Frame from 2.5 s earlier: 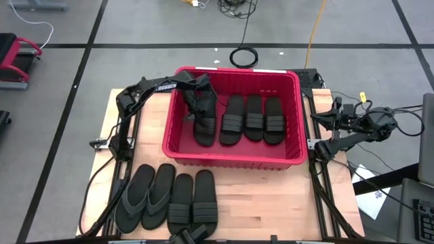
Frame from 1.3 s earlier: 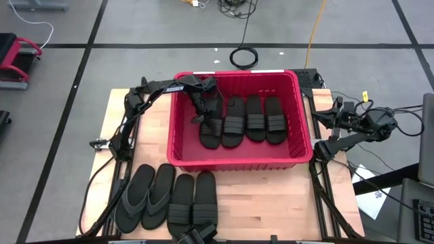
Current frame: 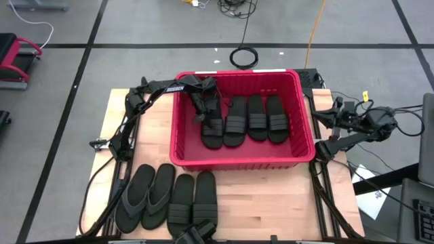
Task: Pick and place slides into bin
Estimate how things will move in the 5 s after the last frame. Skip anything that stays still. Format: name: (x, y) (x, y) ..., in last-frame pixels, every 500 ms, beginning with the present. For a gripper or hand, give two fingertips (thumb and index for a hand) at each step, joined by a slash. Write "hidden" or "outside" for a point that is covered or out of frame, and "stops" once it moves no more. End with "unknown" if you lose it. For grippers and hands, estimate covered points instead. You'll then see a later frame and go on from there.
robot's left gripper: (211, 127)/(211, 127) (212, 125)/(212, 125) (211, 123)/(211, 123) (212, 126)/(212, 126) (211, 128)/(211, 128) (212, 127)/(212, 127) (210, 127)/(210, 127) (211, 126)/(210, 126) (211, 124)/(210, 127) (213, 120)/(211, 126) (217, 111)/(214, 117)

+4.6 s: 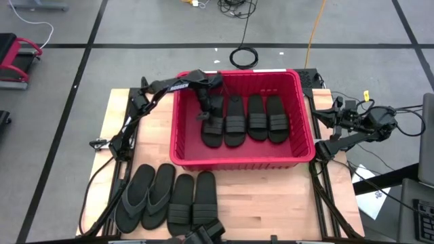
operator's hand: outside outside (190, 237)/(191, 229) (199, 239)/(204, 231) (200, 240)/(206, 232) (198, 238)/(204, 231) (195, 239)/(201, 231) (198, 239)/(205, 231) outside outside outside
robot's left gripper: (214, 118)/(212, 124) (215, 110)/(213, 117) (215, 98)/(214, 106) (219, 102)/(219, 103) (217, 105)/(217, 105) (217, 104)/(217, 104) (215, 107)/(215, 107) (219, 96)/(219, 96) (215, 77)/(215, 77) (195, 94)/(195, 94) (186, 125)/(186, 125)

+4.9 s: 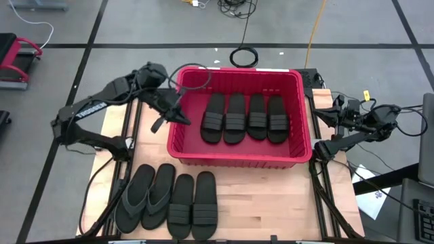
robot's left gripper: (189, 124)/(189, 124) (175, 116)/(175, 116) (163, 106)/(163, 106) (164, 109)/(164, 109) (157, 107)/(157, 107) (160, 109)/(160, 109) (160, 107)/(160, 107) (159, 101)/(159, 102) (158, 112)/(158, 112) stops
robot's right gripper: (313, 111)/(313, 111) (309, 109)/(309, 109) (305, 112)/(305, 112) (308, 109)/(308, 109) (307, 110)/(307, 110) (307, 112)/(307, 112) (301, 107)/(301, 107) (286, 124)/(286, 116) (233, 143)/(235, 130) (218, 187)/(216, 175) (212, 204)/(210, 192)

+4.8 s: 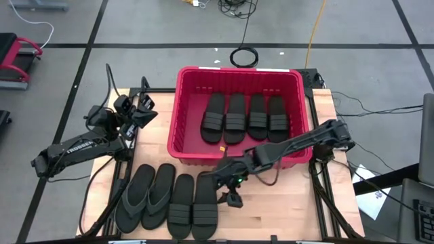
black slide sandal: (205, 205) (205, 205) (205, 205) (205, 205) (210, 201) (237, 173) (271, 138) (277, 109) (275, 106) (276, 113) (279, 114)
robot's left gripper: (158, 113)/(158, 113) (159, 113)/(159, 114) (164, 114)/(163, 115) (164, 114)/(163, 115) (164, 114)/(163, 115) (164, 114)/(163, 115) (164, 112)/(164, 113) (166, 106)/(166, 106) stops
robot's right gripper: (218, 202)/(215, 190) (211, 211)/(209, 200) (209, 218)/(208, 209) (208, 216)/(207, 211) (211, 215)/(210, 215) (237, 179)/(237, 179) (275, 143)/(275, 143) (281, 121)/(281, 121) (279, 118)/(279, 118) (280, 124)/(280, 124) (284, 125)/(284, 125)

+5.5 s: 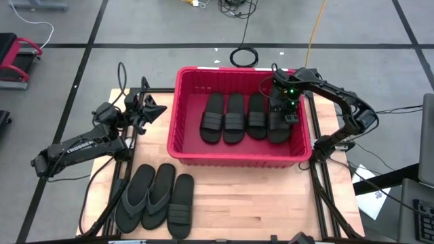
robot's left gripper: (167, 107)/(167, 107) (167, 107)/(167, 107) (167, 107)/(167, 107) (159, 105)/(159, 106) (142, 124)/(142, 124) (147, 133)/(147, 133) (172, 124)/(172, 124) (185, 139)/(185, 139) (186, 180)/(186, 180) (182, 205)/(179, 209) (179, 206)/(173, 216)
robot's right gripper: (285, 119)/(284, 117) (284, 116)/(284, 110) (282, 108)/(283, 100) (272, 90)/(273, 87) (327, 100)/(327, 100) (323, 107)/(323, 107) (343, 127)/(343, 127) (347, 136)/(347, 136) (344, 141)/(344, 141) (344, 136)/(344, 136) (345, 136)/(345, 136)

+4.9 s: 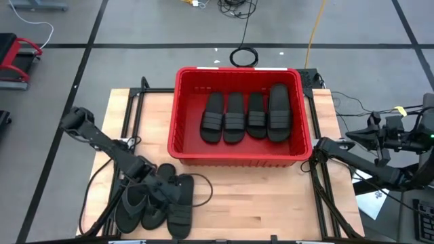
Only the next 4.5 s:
black slide sandal: (181, 207) (181, 207) (180, 211) (178, 216) (171, 187) (174, 130) (179, 101) (218, 78) (247, 83) (246, 94)
robot's left gripper: (179, 205)/(174, 215) (181, 201)/(177, 213) (182, 212)/(178, 223) (176, 232)/(175, 233) (167, 215)/(167, 215) (181, 148)/(181, 148) (174, 116)/(174, 116) (208, 91)/(208, 91) (252, 85)/(252, 85) (244, 100)/(244, 100)
robot's right gripper: (345, 134)/(345, 134) (346, 138)/(346, 138) (346, 138)/(346, 138) (345, 138)/(345, 138) (346, 139)/(346, 139) (350, 135)/(350, 135) (351, 120)/(351, 120) (339, 112)/(339, 112) stops

